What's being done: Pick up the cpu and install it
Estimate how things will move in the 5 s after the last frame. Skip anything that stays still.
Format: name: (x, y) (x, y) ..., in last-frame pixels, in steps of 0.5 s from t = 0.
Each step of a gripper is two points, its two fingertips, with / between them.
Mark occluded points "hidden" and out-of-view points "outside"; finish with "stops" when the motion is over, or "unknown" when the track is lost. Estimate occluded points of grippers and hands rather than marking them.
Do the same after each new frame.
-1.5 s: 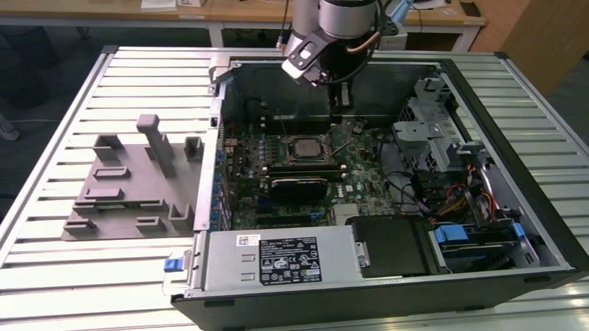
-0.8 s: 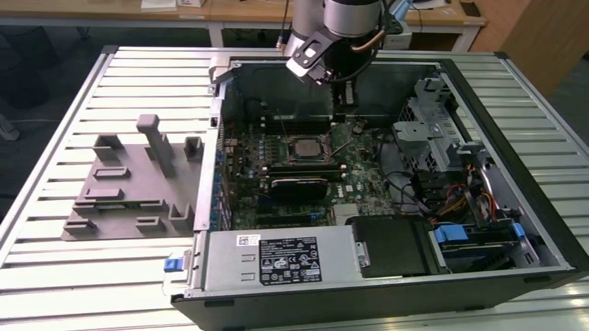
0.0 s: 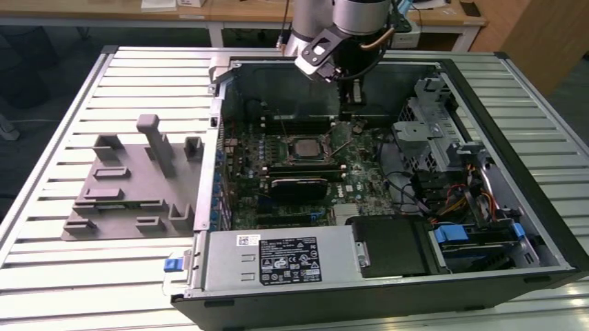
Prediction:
gripper: (342, 124)/(342, 124) (348, 123)/(348, 123) (353, 123)/(353, 123) (357, 123)/(357, 123) (357, 125)/(357, 124) (356, 128)/(356, 128) (356, 132)/(356, 132) (355, 134)/(355, 134) (351, 135)/(350, 135) (344, 135)/(344, 135) (338, 135)/(338, 135)

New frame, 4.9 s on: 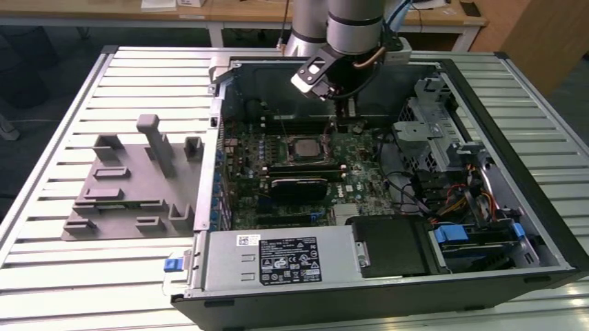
metal CPU socket lever: (335, 143) (333, 143) (332, 143) (330, 143) (329, 143) (328, 143) (326, 144) (324, 144) (321, 145) stops
gripper: (339, 135)/(339, 135) (333, 135)/(333, 135) (333, 135)/(333, 135) (332, 135)/(332, 135) (327, 137)/(327, 137) (326, 140)/(326, 140) (323, 143)/(323, 142) (319, 143)/(319, 143) (315, 144)/(315, 144) stops

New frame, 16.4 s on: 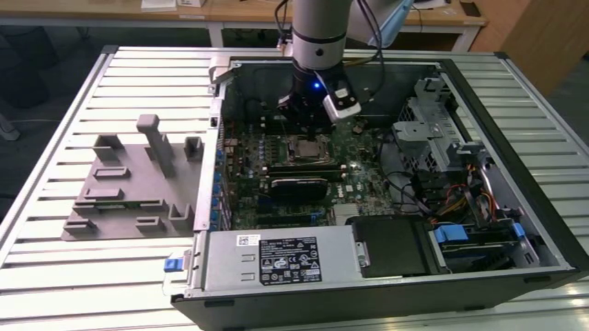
metal CPU socket lever: (318, 147) (317, 148) (314, 150) (312, 153) stops
gripper: (310, 142)/(309, 142) (309, 144)/(309, 144) (303, 146)/(303, 146) (297, 148)/(297, 148) stops

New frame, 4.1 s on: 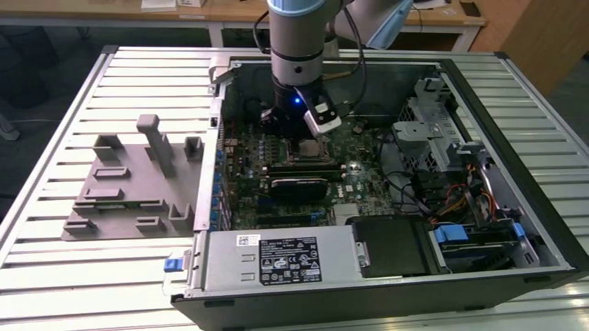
gripper: (294, 152)/(294, 152) (294, 151)/(294, 151) (295, 148)/(295, 148) (295, 145)/(295, 145) (297, 145)/(297, 145) (305, 145)/(305, 145) (309, 145)/(308, 145) (309, 141)/(309, 141) stops

